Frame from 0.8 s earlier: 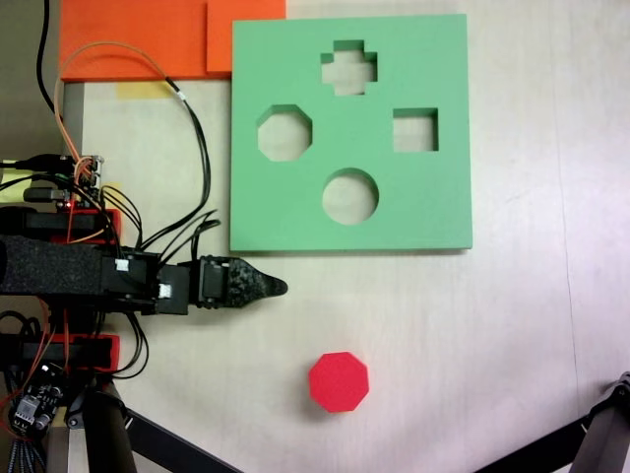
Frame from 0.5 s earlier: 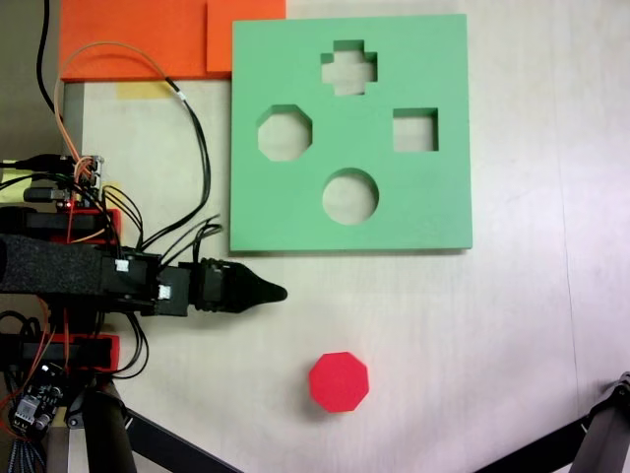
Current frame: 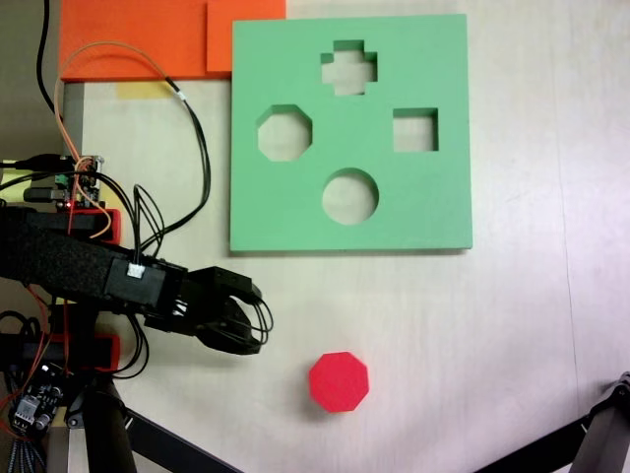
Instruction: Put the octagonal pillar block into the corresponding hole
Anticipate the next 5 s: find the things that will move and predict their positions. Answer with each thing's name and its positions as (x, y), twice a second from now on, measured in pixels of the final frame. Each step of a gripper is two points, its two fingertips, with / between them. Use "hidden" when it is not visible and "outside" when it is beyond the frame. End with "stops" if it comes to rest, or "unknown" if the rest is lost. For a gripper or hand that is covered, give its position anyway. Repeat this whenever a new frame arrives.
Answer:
red octagonal pillar block: (339, 381) (339, 381) (339, 381) (342, 379) (336, 378) (327, 329) (299, 192) (285, 124) (282, 118) (280, 121) (280, 123)
black robot gripper: (256, 348)/(253, 335) (289, 383)/(291, 340) (321, 419)/(329, 344) (336, 413)/(343, 349) (334, 407)/(340, 350) (322, 361)/(329, 301) (293, 227)/(293, 162) (283, 157)/(275, 95) (277, 151)/(272, 90) (269, 153)/(271, 93) (266, 155)/(272, 95)

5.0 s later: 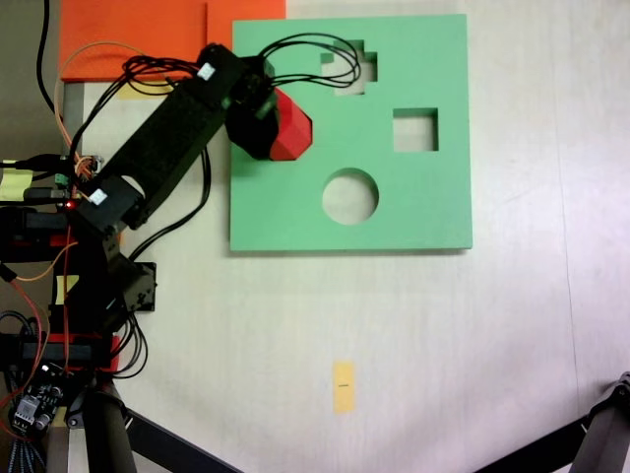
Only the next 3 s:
black robot gripper: (266, 155)/(272, 95) (277, 158)/(281, 95) (279, 169)/(273, 76) (270, 201)/(230, 128) (329, 289)/(321, 287) (310, 291)/(304, 289) (290, 292)/(287, 291)

